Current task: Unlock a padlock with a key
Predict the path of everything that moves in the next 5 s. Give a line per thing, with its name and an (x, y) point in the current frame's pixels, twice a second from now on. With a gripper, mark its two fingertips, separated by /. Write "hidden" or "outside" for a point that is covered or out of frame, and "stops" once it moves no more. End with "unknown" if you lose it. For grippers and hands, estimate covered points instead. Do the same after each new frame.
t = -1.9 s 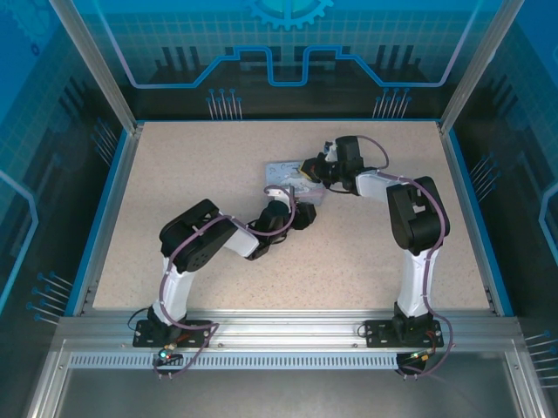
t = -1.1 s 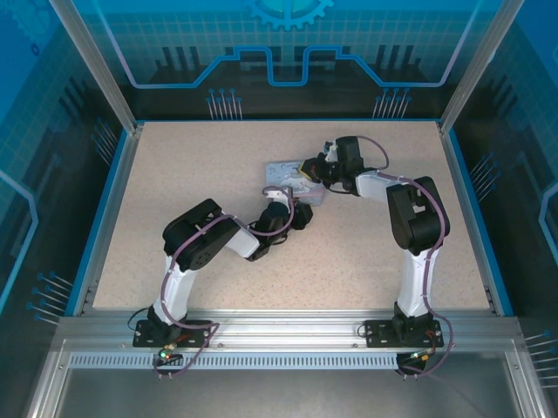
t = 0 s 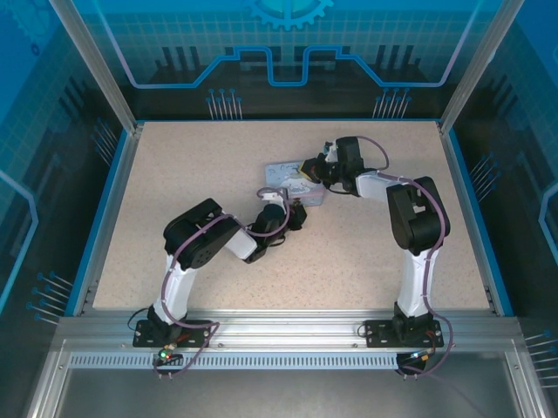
small metal keys on a ring: (298, 170) (309, 181) (320, 193) (323, 217) (323, 223) (318, 218) (316, 214) (312, 212) (308, 211) (306, 208) (304, 207)
robot's right gripper: (302, 168)/(302, 168) (317, 156)/(317, 156) (323, 183)/(323, 183) (326, 224)/(326, 224) (328, 224)/(328, 224) (325, 218)/(325, 218) (322, 212)/(322, 212) (317, 212)/(317, 212) (314, 209)/(314, 209) stops

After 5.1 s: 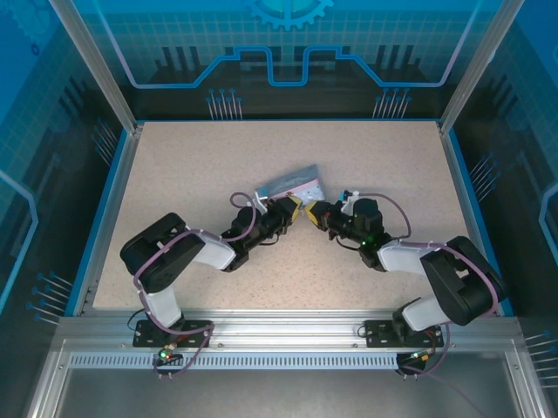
small blue padlock: (294, 199) (293, 199) (290, 199) (289, 201) (289, 203) (291, 205) (293, 211) (295, 216) stops
small metal keys on a ring: (303, 207) (302, 206) (298, 205) (296, 207) (296, 209) (298, 212) (301, 219) (302, 224) stops
robot's left gripper: (297, 200)/(297, 198) (295, 198)/(295, 196) (293, 199)/(293, 197) (292, 201)/(293, 199) (292, 205)/(292, 203) (293, 205)/(294, 203) (296, 210)/(296, 208) (296, 217)/(297, 215) stops
robot's right gripper: (309, 205)/(309, 205) (305, 202)/(305, 203) (302, 203)/(302, 203) (301, 205)/(301, 205) (298, 205)/(299, 211) (300, 205)/(305, 223) (314, 203)/(331, 206) (313, 225)/(324, 220) (307, 231)/(315, 225) (306, 231)/(314, 225) (306, 225)/(310, 222)

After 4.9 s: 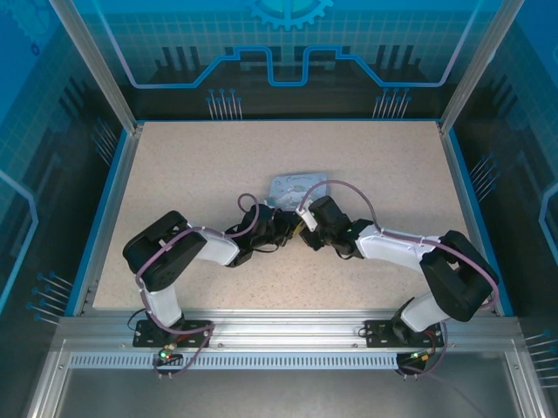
robot's right gripper: (307, 229)/(313, 225) (307, 224)/(310, 222) (308, 223)/(308, 223) (306, 224)/(312, 219) (309, 217)/(317, 213) (307, 228)/(314, 224) (306, 225)/(310, 222) (307, 224)/(309, 223) (308, 224)/(309, 224) (314, 219)/(323, 216) (308, 230)/(316, 225)

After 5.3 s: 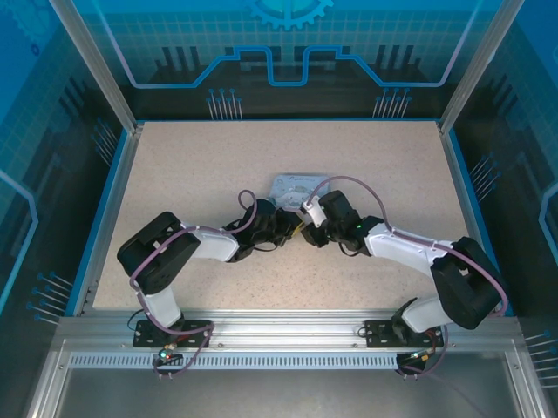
small metal keys on a ring: (304, 226) (303, 226) (302, 226) (303, 226) (303, 226) (302, 229) (299, 235) (297, 235) (295, 233) stops
robot's left gripper: (300, 219)/(301, 217) (300, 219)/(301, 217) (299, 219)/(300, 217) (299, 219)/(300, 217) (300, 218)/(301, 216) (298, 221)/(299, 219) (293, 236)/(299, 230) (287, 231)/(297, 219) (272, 220)/(286, 209) (252, 201)/(268, 189) (246, 186)/(266, 174)
robot's right gripper: (307, 228)/(314, 223) (305, 227)/(310, 224) (306, 226)/(306, 225) (305, 228)/(305, 227) (299, 227)/(309, 225) (306, 225)/(317, 226) (307, 221)/(318, 224) (306, 219)/(316, 222) (307, 201)/(317, 205) (312, 206)/(321, 210) (301, 221)/(309, 223)

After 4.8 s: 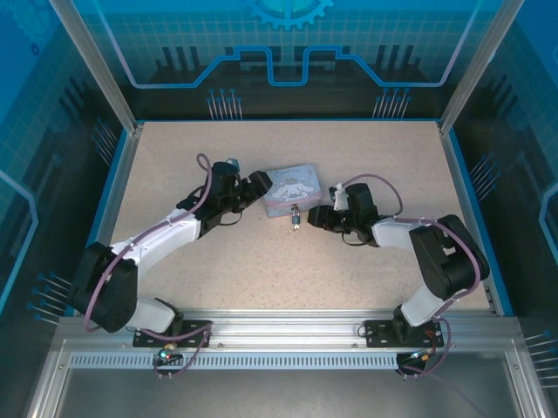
small blue padlock: (296, 218) (295, 217) (293, 217) (291, 216) (289, 216) (289, 215) (289, 215) (291, 215) (298, 216) (304, 218) (307, 217)
robot's left gripper: (249, 191)/(265, 178) (243, 185)/(267, 174) (245, 191)/(270, 181) (246, 192)/(271, 181) (248, 192)/(272, 181) (248, 194)/(272, 183) (249, 196)/(273, 184) (249, 199)/(273, 187) (250, 207)/(272, 194) (260, 215)/(281, 200) (262, 216)/(283, 200)
robot's right gripper: (309, 214)/(318, 218) (300, 221)/(308, 222) (296, 217)/(303, 218) (294, 218)/(300, 219) (291, 219)/(298, 219) (290, 221)/(297, 221) (292, 219)/(295, 219) (293, 218)/(294, 218) (299, 220)/(299, 221) (306, 223)/(306, 223) (309, 221)/(309, 222)

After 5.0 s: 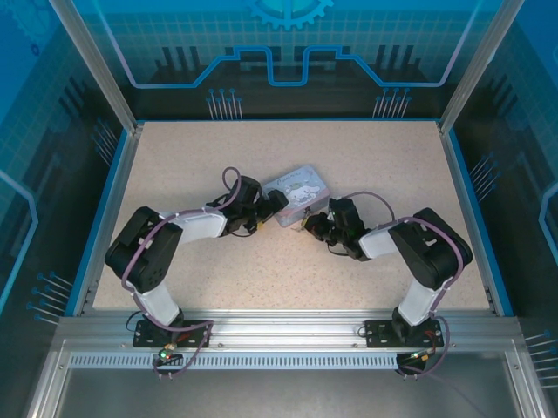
small blue padlock: (307, 218) (310, 213) (313, 209) (323, 205) (331, 215) (341, 228) (350, 238) stops
small metal keys on a ring: (299, 228) (303, 223) (306, 219) (317, 214) (325, 224) (335, 236) (344, 245) stops
robot's left gripper: (262, 216)/(283, 200) (265, 215)/(285, 199) (268, 214)/(287, 199) (268, 214)/(287, 199) (266, 217)/(285, 201) (259, 212)/(280, 197) (246, 210)/(269, 197) (211, 197)/(240, 186) (179, 183)/(213, 179) (163, 197)/(195, 191) (171, 195)/(201, 191)
robot's right gripper: (309, 222)/(309, 222) (311, 217)/(312, 217) (315, 210)/(315, 210) (324, 206)/(325, 206) (332, 214)/(333, 214) (342, 233)/(344, 235) (358, 229)/(372, 245) (374, 202)/(395, 221) (390, 189)/(418, 206) (392, 193)/(423, 203) (374, 197)/(405, 199)

